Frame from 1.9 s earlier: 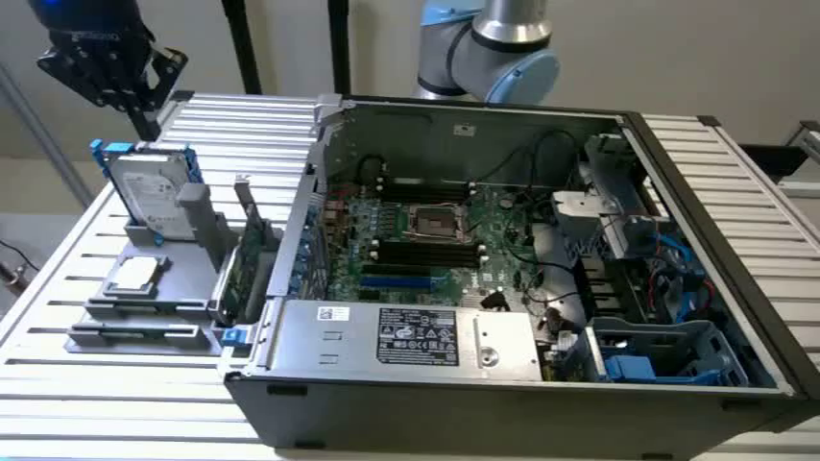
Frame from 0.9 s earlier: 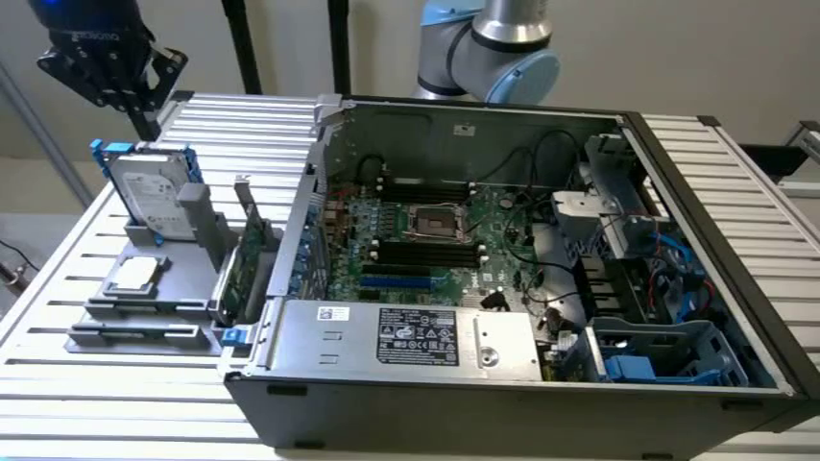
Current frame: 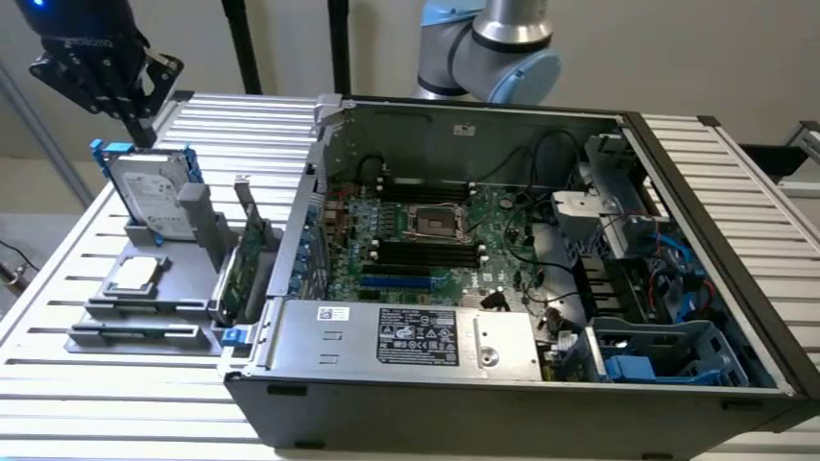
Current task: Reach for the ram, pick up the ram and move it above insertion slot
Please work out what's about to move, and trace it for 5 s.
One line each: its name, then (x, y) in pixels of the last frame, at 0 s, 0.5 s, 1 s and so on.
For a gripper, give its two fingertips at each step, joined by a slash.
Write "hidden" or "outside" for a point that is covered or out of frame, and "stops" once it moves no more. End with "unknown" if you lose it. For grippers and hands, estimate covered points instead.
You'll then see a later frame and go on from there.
gripper: (148, 144)/(148, 144) (139, 157)/(139, 157) (130, 171)/(130, 171) (120, 188)/(120, 188) (111, 205)/(110, 205) (106, 216)/(105, 216) stops

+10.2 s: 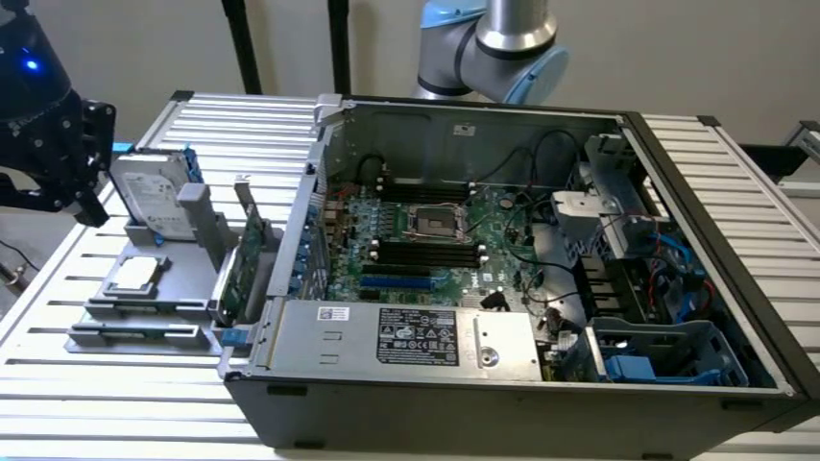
gripper: (96, 222)/(96, 222) (95, 222)/(95, 222) (92, 222)/(92, 223) (97, 217)/(87, 228) (100, 220)/(87, 237) (101, 227)/(88, 244) (102, 234)/(89, 251) (102, 242)/(89, 258) (102, 250)/(90, 267) (104, 260)/(91, 277) (106, 269)/(93, 286)

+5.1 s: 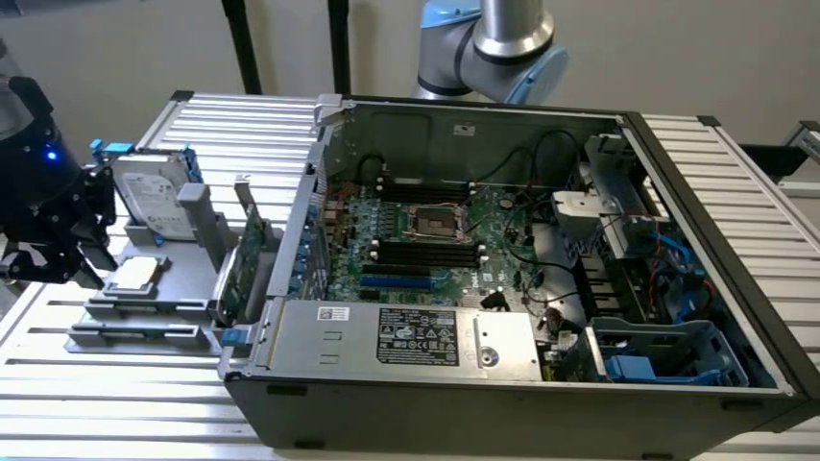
gripper: (106, 271)/(94, 288) (109, 278)/(97, 295) (113, 285)/(100, 302) (116, 291)/(105, 308) (121, 296)/(110, 312) (126, 300)/(115, 317) (130, 305)/(119, 322) (134, 310)/(124, 326) (136, 313)/(126, 330) (138, 317)/(127, 334) (139, 320)/(129, 336)

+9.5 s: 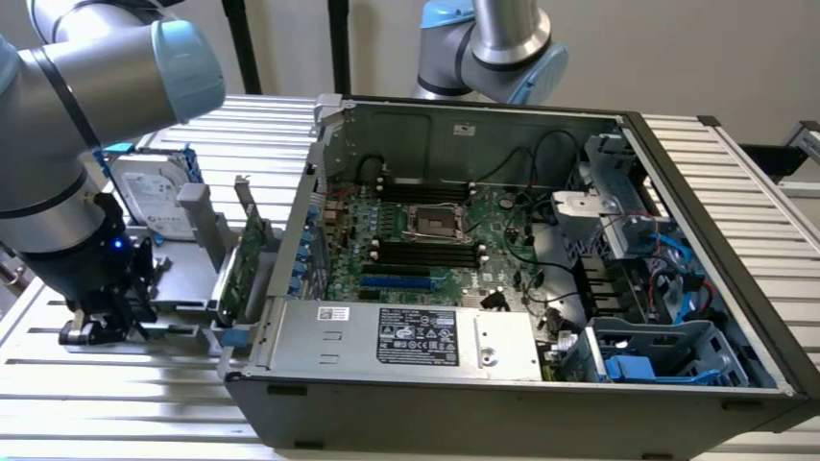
green RAM stick: (135, 332) (135, 332) (135, 332) (135, 332) (135, 332) (134, 331) (132, 328) (127, 321) (123, 314) (117, 301) (117, 288)
gripper: (147, 324)/(139, 340) (146, 324)/(139, 340) (145, 324)/(138, 341) (143, 328)/(139, 338) (142, 332)/(141, 334) (142, 332)/(141, 334) (141, 331)/(140, 333) (136, 324)/(135, 327) (128, 314)/(127, 317) (122, 303)/(121, 305) (123, 289)/(122, 292)

